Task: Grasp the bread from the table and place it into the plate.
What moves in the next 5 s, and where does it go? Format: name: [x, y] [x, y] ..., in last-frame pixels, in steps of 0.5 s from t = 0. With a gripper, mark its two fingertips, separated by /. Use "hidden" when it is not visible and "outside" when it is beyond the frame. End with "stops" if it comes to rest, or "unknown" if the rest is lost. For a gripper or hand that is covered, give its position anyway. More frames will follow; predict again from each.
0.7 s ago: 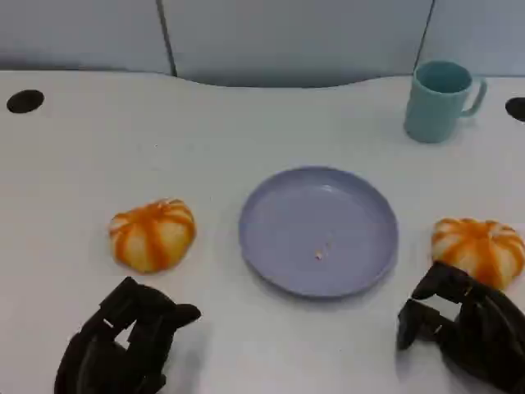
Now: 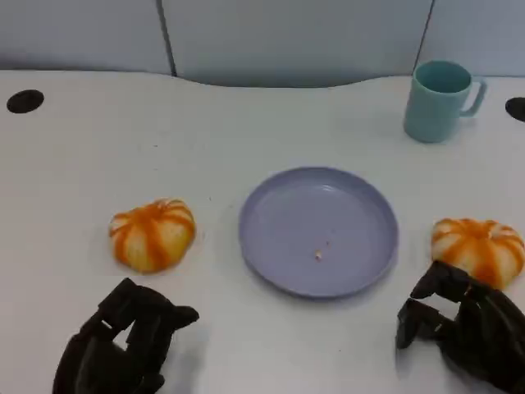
orange-striped bread roll: [153, 235] [153, 235] [153, 235] [153, 235] [153, 235] [157, 232] [164, 230] [165, 204] [242, 178] [287, 186] [303, 206]
left gripper: [197, 314]/[170, 308] [183, 291]/[177, 229] [164, 269]/[182, 167] [148, 262]/[179, 170] [148, 258]/[189, 190] [156, 259]/[190, 200] [165, 260]/[188, 207] [169, 240]/[188, 186] [239, 213]/[269, 159] [277, 219]/[319, 171] [290, 232]/[329, 172]
right gripper: [400, 346]/[412, 296] [396, 342]/[408, 293] [392, 339]/[406, 291] [390, 345]/[401, 294] [390, 350]/[399, 297] [390, 352]/[400, 300] [390, 354]/[400, 302] [390, 353]/[400, 300] stops

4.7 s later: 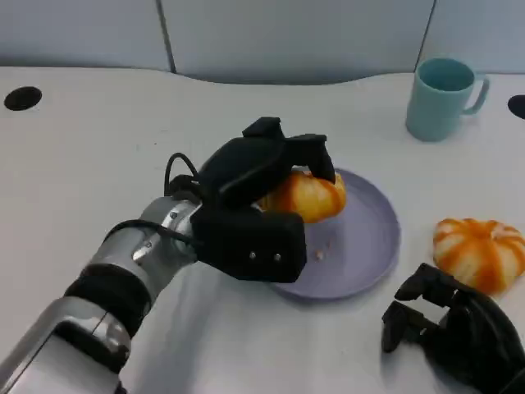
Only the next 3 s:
orange-striped bread roll: [300, 193] [306, 215] [311, 238] [314, 251] stops
left gripper: [287, 226]/[334, 180] [292, 236]/[325, 167] [297, 247]/[317, 155] [280, 255]/[280, 154] [226, 236]/[225, 215] [208, 297]/[188, 286] [201, 305]/[175, 296]
right gripper: [387, 351]/[396, 298] [387, 351]/[397, 298] [387, 351]/[397, 299] [391, 351]/[402, 298] [393, 353]/[403, 300] [394, 355]/[404, 301] [397, 350]/[408, 297]

